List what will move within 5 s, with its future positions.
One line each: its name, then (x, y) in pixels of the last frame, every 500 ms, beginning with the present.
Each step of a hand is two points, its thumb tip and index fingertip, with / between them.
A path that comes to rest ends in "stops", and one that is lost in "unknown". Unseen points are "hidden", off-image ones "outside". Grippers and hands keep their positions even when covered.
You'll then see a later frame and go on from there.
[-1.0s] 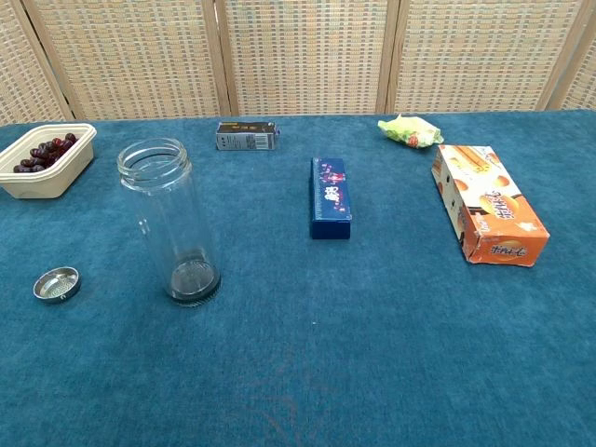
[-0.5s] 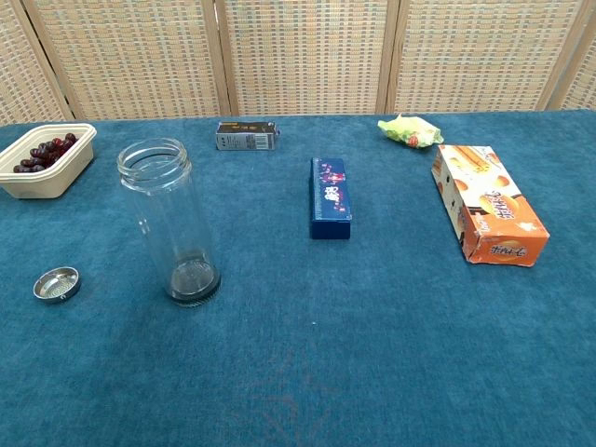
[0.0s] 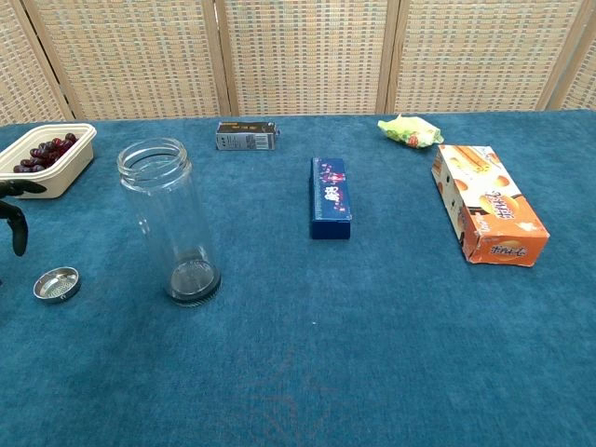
round metal tea strainer: (57, 285) (57, 285) (57, 285) (57, 285) (56, 285) (44, 257) (14, 137) (84, 102) (143, 136) (151, 154) (154, 170)
left robot hand: (1, 282)/(20, 254) (26, 284)/(42, 260) (39, 280)/(50, 268) (42, 278)/(51, 271) (48, 278)/(55, 272) (51, 274)/(52, 271) outside (75, 81)/(77, 76) (138, 117)/(139, 113) (146, 133)/(157, 112) (131, 131)/(183, 47)

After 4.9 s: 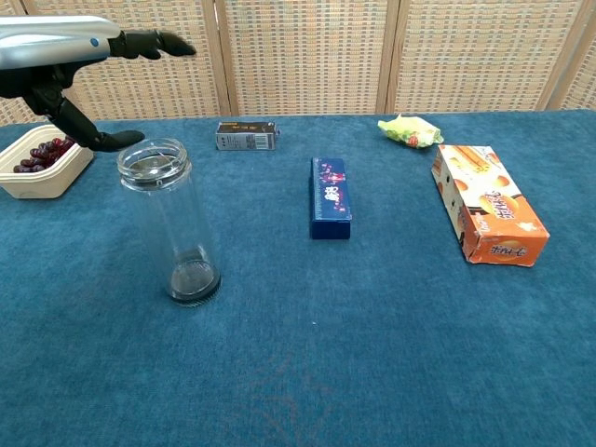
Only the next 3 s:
left robot hand: (143, 136)/(194, 52) (84, 112)/(141, 26) (14, 87)/(103, 129) (54, 116)/(133, 156) (77, 133)/(145, 177) (85, 132)/(150, 176) (36, 108)/(73, 73)

